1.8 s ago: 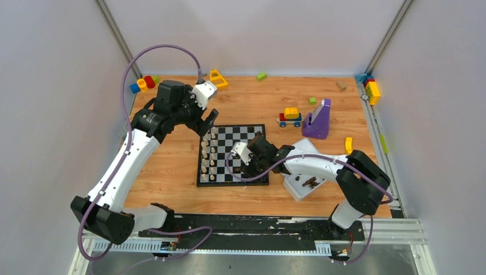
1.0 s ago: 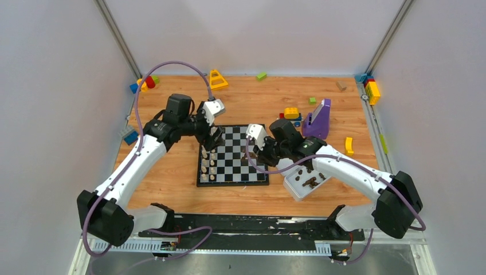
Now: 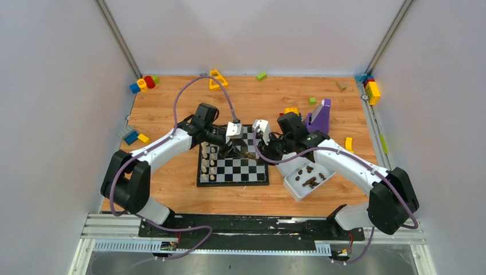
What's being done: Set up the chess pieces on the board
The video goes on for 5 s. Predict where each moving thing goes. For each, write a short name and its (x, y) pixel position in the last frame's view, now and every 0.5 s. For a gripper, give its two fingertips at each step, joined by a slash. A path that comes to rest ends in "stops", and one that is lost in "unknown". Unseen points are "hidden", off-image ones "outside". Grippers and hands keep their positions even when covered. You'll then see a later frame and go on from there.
dark brown chess piece: (249, 156) (250, 155) (254, 156) (258, 157) (267, 152) (272, 148) (273, 147) hidden (277, 144) stops
robot's left gripper: (247, 146)/(245, 157) (246, 152)/(246, 154) (241, 150)/(240, 152) (235, 152)/(235, 155) (238, 156)/(238, 159) (246, 158)/(246, 160) (252, 164)/(251, 167) (262, 170)/(261, 173) (259, 172)/(258, 174) (261, 174)/(260, 176) (262, 171)/(259, 178)
robot's right gripper: (258, 162)/(259, 161) (258, 162)/(259, 160) (261, 161)/(261, 160) (264, 163)/(265, 162) (271, 158)/(272, 157) (275, 154)/(276, 153) (278, 153)/(279, 152) (281, 151)/(282, 150) stops

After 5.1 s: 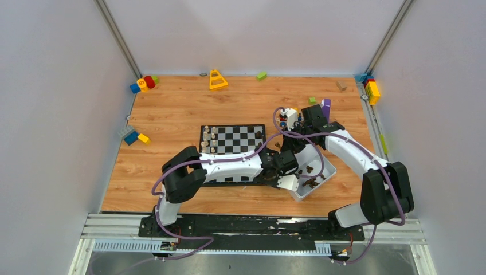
dark brown chess piece: (278, 145) (276, 146) (268, 151) (255, 154) (251, 150) (250, 148) (251, 148) (258, 146) stops
robot's left gripper: (262, 171)/(259, 179) (264, 164)/(260, 178) (236, 145)/(238, 160) (225, 135)/(230, 148) (243, 135)/(246, 146) (247, 139)/(249, 148) (249, 144)/(249, 147) (249, 140)/(249, 140) (254, 131)/(254, 131) (255, 125)/(255, 125) (255, 123)/(255, 124)
robot's right gripper: (281, 151)/(282, 150) (281, 152)/(282, 151) (273, 155)/(274, 154) (258, 157)/(258, 156) (253, 153)/(254, 152) (253, 151)/(253, 150) (253, 150)/(253, 149) (255, 140)/(261, 131) (258, 129)/(262, 119) (259, 130)/(262, 123) (260, 130)/(261, 127)

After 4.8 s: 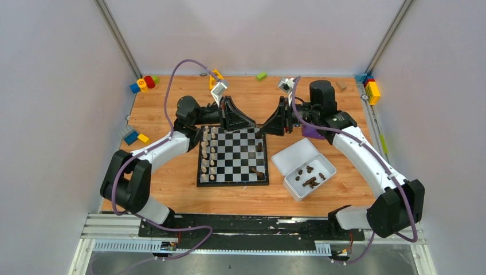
robot's left gripper: (255, 124)/(255, 124) (255, 124)/(255, 124) (255, 124)/(255, 124) (249, 122)/(253, 133) (208, 108)/(224, 121) (189, 107)/(209, 119) stops
robot's right gripper: (260, 130)/(261, 127) (260, 129)/(261, 126) (261, 128)/(261, 126) (263, 130)/(264, 128) (270, 147)/(271, 145) (263, 149)/(264, 147) (262, 152)/(263, 150) stops

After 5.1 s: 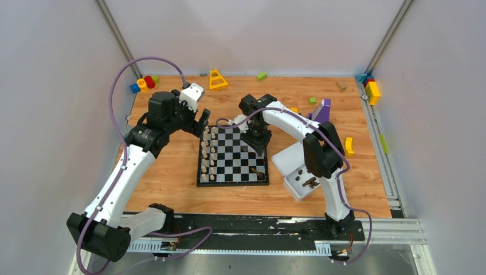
dark brown chess piece: (254, 170) (254, 170) (254, 170) (254, 170) (254, 170) (254, 170) (254, 170) (254, 170) hidden hidden (257, 147)
robot's left gripper: (188, 109)/(207, 122) (189, 112)/(208, 125) (204, 121)/(217, 138) (239, 152)/(237, 171) (256, 162)/(252, 175) (256, 164)/(253, 172) (253, 169)/(252, 172) (251, 169)/(251, 169) (248, 162)/(248, 162) (250, 148)/(250, 149) (250, 147)/(250, 148)
robot's right gripper: (261, 155)/(264, 150) (263, 163)/(266, 156) (259, 171)/(262, 163) (265, 169)/(268, 163) (280, 160)/(284, 155) (280, 162)/(284, 157) (280, 162)/(283, 157) (280, 162)/(283, 157) (278, 163)/(282, 157) (264, 145)/(267, 139) (259, 147)/(262, 143)

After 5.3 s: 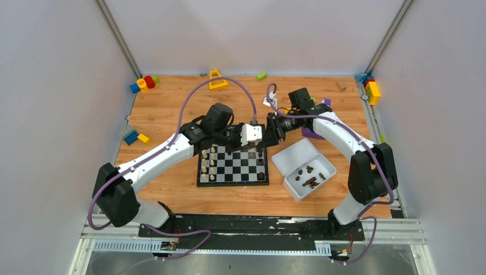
dark brown chess piece: (257, 147) (257, 147) (258, 138) (259, 133) (259, 131) (259, 130) (259, 130) (258, 132) (259, 146) (260, 158) (260, 161)
robot's left gripper: (251, 147)/(251, 148) (251, 147)/(251, 149) (242, 121)/(247, 137) (256, 119)/(257, 129) (257, 125)/(257, 130) (257, 126)/(257, 128) (257, 127)/(257, 128) (254, 128)/(254, 129) (259, 146)/(259, 147) (262, 159)/(263, 161) (261, 160)/(261, 162)
robot's right gripper: (257, 147)/(258, 144) (256, 147)/(256, 147) (262, 138)/(263, 136) (261, 133)/(262, 132) (261, 129)/(261, 128) (261, 128)/(261, 127) (261, 128)/(261, 127) (276, 125)/(280, 119) (304, 123)/(313, 116) (307, 126)/(317, 120) (307, 127)/(317, 121)

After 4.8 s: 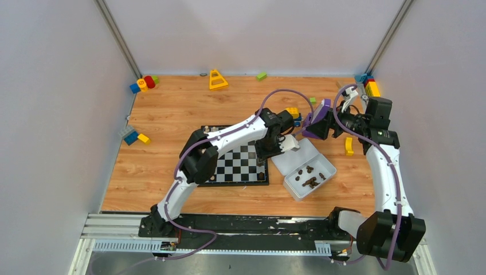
robot's left gripper: (260, 161)/(261, 163) (260, 161)/(261, 162) (261, 160)/(261, 161) (260, 156)/(262, 164) (262, 143)/(265, 157) (250, 133)/(255, 150) (247, 130)/(252, 147) (246, 131)/(251, 148) (240, 127)/(246, 145) (212, 115)/(224, 133) (187, 108)/(205, 123)
robot's right gripper: (307, 127)/(317, 121) (307, 127)/(317, 121) (307, 127)/(317, 122) (307, 128)/(318, 122) (312, 151)/(323, 143) (308, 175)/(316, 168) (307, 172)/(312, 168) (308, 169)/(310, 167) (310, 161)/(312, 159) (285, 153)/(286, 151) (263, 166)/(263, 164)

